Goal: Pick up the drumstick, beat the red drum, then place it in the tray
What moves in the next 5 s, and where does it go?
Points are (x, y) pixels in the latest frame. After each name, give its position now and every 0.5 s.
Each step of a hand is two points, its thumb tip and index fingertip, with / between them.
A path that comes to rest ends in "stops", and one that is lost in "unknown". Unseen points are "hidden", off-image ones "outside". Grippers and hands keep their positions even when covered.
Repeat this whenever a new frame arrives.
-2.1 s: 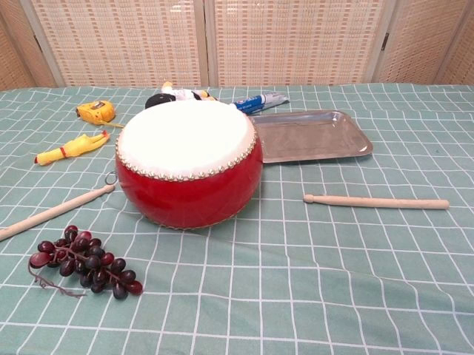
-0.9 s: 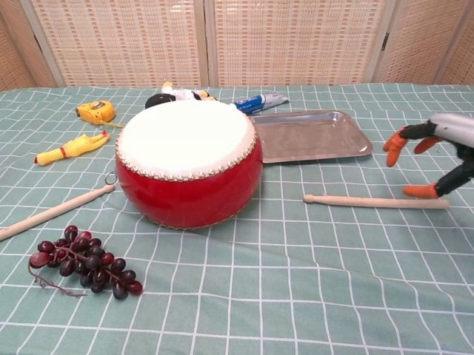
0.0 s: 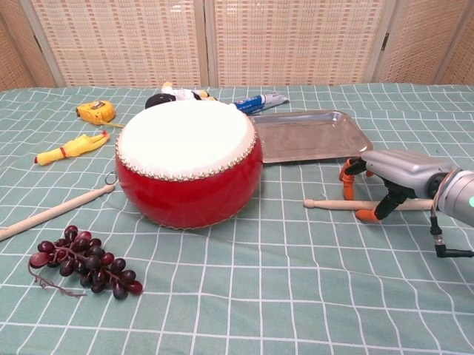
wooden drumstick: (376, 205) (369, 189) (355, 138) (367, 120) (378, 124) (387, 131) (384, 146) (386, 141) (387, 130) (371, 101) (318, 76)
robot hand with orange fingertips: (357, 214)/(349, 200) (353, 195)/(349, 183) (346, 136)/(344, 123) (362, 111)/(342, 108) (362, 121)/(337, 120) (347, 138)/(322, 136) (324, 158)/(321, 167) (326, 154)/(335, 165) (333, 142)/(341, 155) (329, 117)/(337, 124) (301, 92)/(312, 88)

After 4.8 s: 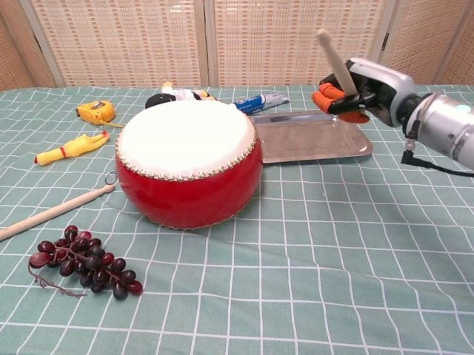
wooden drumstick: (342, 75) (288, 79) (263, 84) (251, 93) (243, 80) (249, 91) (253, 101) (246, 80) (250, 91) (252, 90) (259, 97)
robot hand with orange fingertips: (313, 96)/(324, 91) (287, 89)/(297, 86) (275, 96)/(283, 89) (269, 103)/(276, 95) (261, 92)/(268, 85) (268, 100)/(275, 93) (271, 109)/(279, 102) (264, 93)/(272, 86) (269, 100)/(276, 94) (270, 100)/(278, 94) (277, 105)/(284, 99)

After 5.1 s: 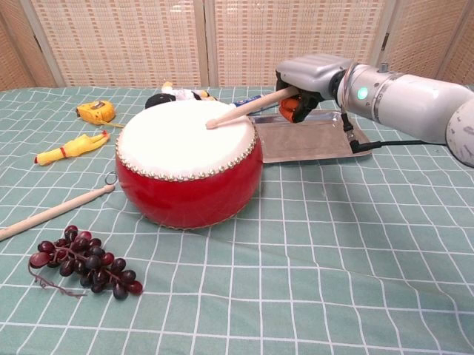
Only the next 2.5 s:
wooden drumstick: (261, 103) (326, 77) (325, 109) (309, 121) (305, 136) (306, 135)
robot hand with orange fingertips: (281, 109)/(287, 103) (333, 96)/(341, 90) (334, 129)/(339, 120) (317, 137)/(318, 123) (324, 133)/(316, 97) (344, 115)/(332, 77)

